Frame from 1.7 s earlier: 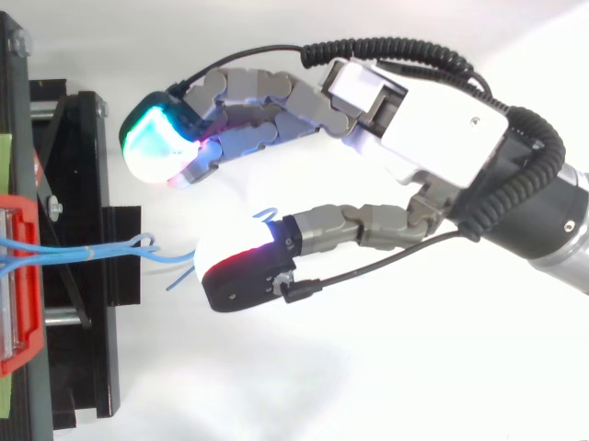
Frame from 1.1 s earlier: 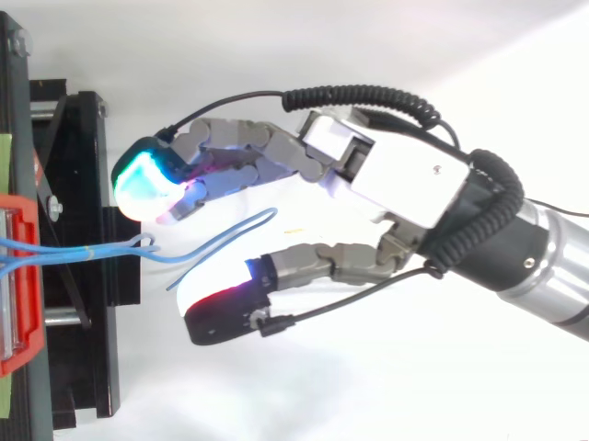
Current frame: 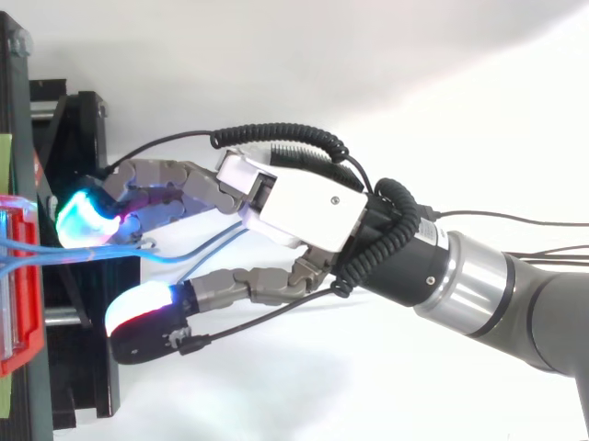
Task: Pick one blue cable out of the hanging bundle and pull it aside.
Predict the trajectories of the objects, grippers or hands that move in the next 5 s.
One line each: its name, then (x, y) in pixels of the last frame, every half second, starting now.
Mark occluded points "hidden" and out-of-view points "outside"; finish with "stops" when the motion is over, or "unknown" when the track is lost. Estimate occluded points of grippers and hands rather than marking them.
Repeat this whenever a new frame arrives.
blue cable: (143, 252) (143, 259) (143, 267) (143, 274) (143, 273) (143, 273) (142, 279) (141, 288) (139, 285) (138, 289) (143, 299)
blue cable with yellow tag: (124, 250) (120, 261) (120, 271) (120, 273) (122, 274) (124, 275) (124, 282) (124, 291) (124, 288) (124, 296) (129, 311)
blue cable: (92, 255) (94, 259) (97, 265) (100, 268) (101, 269) (103, 270) (104, 277) (106, 285) (106, 283) (107, 291) (110, 307)
robot's hand: (144, 281) (149, 294) (142, 318) (151, 323) (152, 319) (166, 309) (163, 310) (171, 316) (180, 319) (180, 323) (187, 327)

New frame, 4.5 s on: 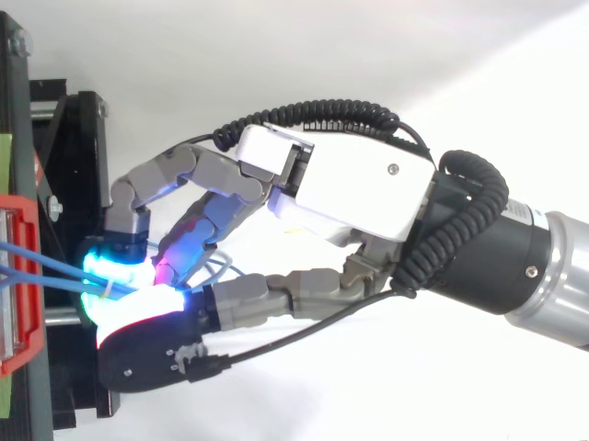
blue cable: (138, 289) (143, 299) (143, 287) (143, 279) (143, 277) (144, 278) (145, 280) (147, 272) (147, 259) (148, 255) (150, 251)
blue cable with yellow tag: (124, 296) (129, 311) (128, 299) (127, 293) (128, 294) (129, 296) (130, 299) (131, 291) (130, 278) stops
blue cable: (107, 291) (110, 307) (110, 295) (110, 290) (111, 290) (113, 291) (114, 291) (117, 283) (118, 271) (118, 266) (118, 263)
robot's hand: (180, 323) (187, 327) (186, 325) (181, 321) (177, 324) (181, 321) (185, 323) (208, 310) (204, 306) stops

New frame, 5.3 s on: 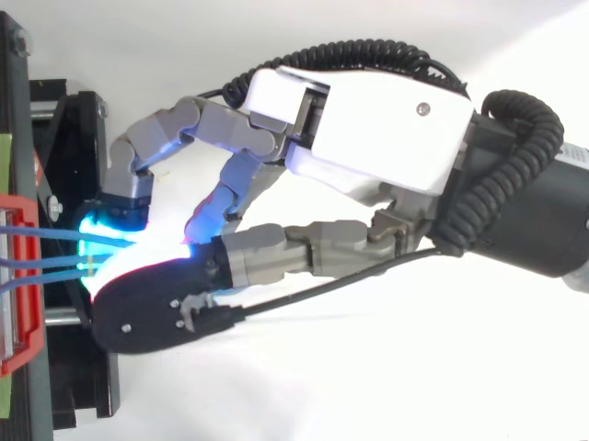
blue cable: (152, 248) (152, 246) (154, 245) (156, 243) (156, 243) (159, 245) (161, 244) (163, 240) (166, 233) (167, 228) (169, 223)
blue cable with yellow tag: (127, 273) (129, 272) (129, 286) (129, 300) (129, 305) (129, 304) (129, 304) (131, 299) (133, 289) (133, 281) (135, 267)
blue cable: (118, 259) (118, 258) (118, 260) (118, 263) (118, 264) (118, 284) (118, 300) (118, 297) (120, 289) (120, 283) (120, 278)
robot's hand: (203, 296) (210, 297) (219, 302) (210, 295) (216, 293) (210, 296) (215, 294) (215, 284) (227, 285) (236, 279) (222, 268)

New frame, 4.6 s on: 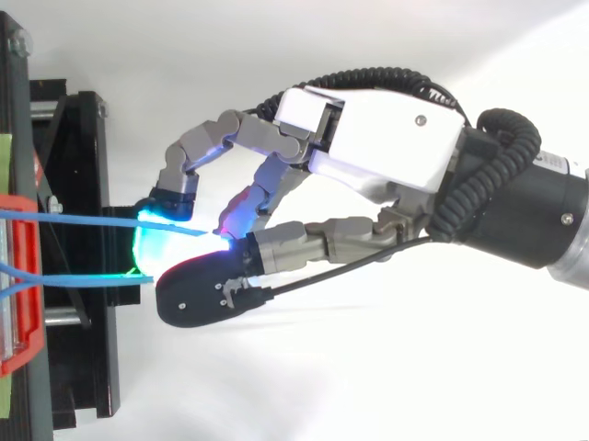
blue cable: (168, 227) (169, 222) (170, 218) (170, 215) (171, 212) (172, 211) (173, 209) (174, 196) (176, 197) (177, 209) (177, 210)
blue cable with yellow tag: (133, 279) (135, 264) (136, 249) (136, 247) (136, 245) (135, 242) (134, 239) (134, 238) (134, 236) (131, 232) (129, 230)
blue cable: (120, 282) (120, 277) (120, 273) (120, 275) (119, 274) (118, 272) (118, 270) (118, 270) (117, 267) (112, 259) (109, 254)
robot's hand: (237, 279) (221, 269) (221, 256) (241, 257) (237, 258) (238, 250) (246, 257) (251, 239) (255, 236) (263, 241) (274, 241)

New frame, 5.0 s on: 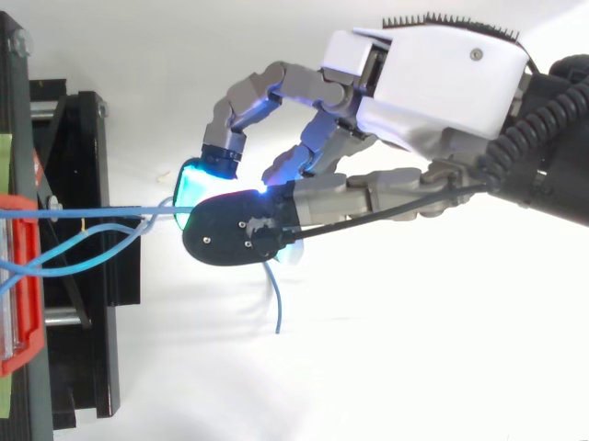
blue cable: (177, 210) (179, 218) (179, 224) (179, 230) (179, 238) (179, 238) (181, 229) (184, 224) (183, 231) (182, 239) (182, 242)
robot's hand: (274, 241) (282, 251) (289, 256) (294, 263) (284, 266) (283, 261) (284, 261) (289, 244) (285, 267) (281, 270) (288, 277)

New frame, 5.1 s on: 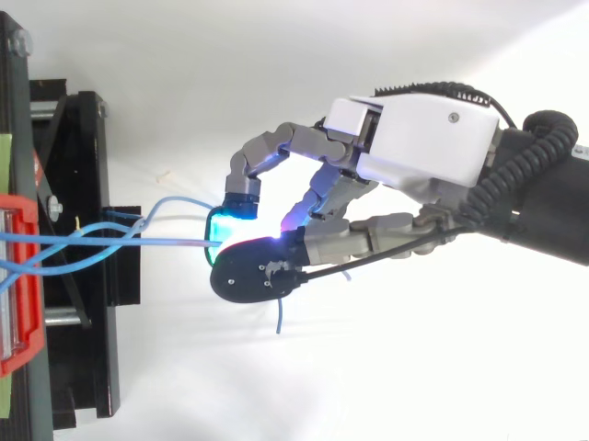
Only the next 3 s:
blue cable: (182, 243) (182, 243) (182, 243) (182, 246) (182, 256) stops
robot's hand: (288, 277) (293, 276) (292, 273) (300, 274) (301, 287) (297, 291) (297, 291)

